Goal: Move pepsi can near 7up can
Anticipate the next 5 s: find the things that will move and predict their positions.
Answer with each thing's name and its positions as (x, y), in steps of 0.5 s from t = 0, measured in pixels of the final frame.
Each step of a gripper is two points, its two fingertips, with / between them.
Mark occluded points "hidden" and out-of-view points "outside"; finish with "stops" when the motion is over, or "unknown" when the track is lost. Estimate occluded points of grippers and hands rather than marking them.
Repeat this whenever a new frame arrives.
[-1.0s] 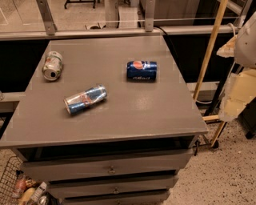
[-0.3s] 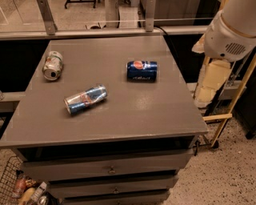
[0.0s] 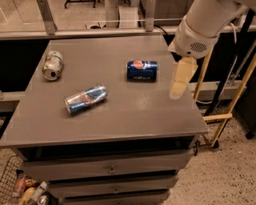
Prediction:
blue Pepsi can: (142, 70) (142, 70) (142, 70) (142, 70) (138, 70) (134, 69) (133, 70) (116, 63) (100, 56) (91, 59) (81, 62)
robot gripper: (174, 97)/(169, 49) (154, 91)/(154, 50) (145, 84)/(146, 49) (142, 81)/(144, 55) (139, 77)/(140, 59) (135, 75)/(137, 60) (134, 76)/(136, 60) (118, 69)/(119, 54) (104, 63)/(102, 48) (95, 65)/(92, 50) (85, 67)/(82, 53)

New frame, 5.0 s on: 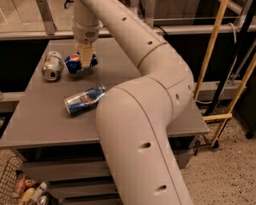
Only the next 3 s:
blue Pepsi can: (81, 62) (76, 65) (73, 65) (72, 65) stops
white and green 7up can: (52, 66) (51, 66) (49, 66) (47, 66) stops
robot gripper: (85, 67)/(82, 53) (80, 69)/(76, 55) (78, 70)/(73, 54) (77, 72)/(71, 51) (82, 70)/(77, 46) (90, 68)/(86, 39) (97, 66)/(95, 32)

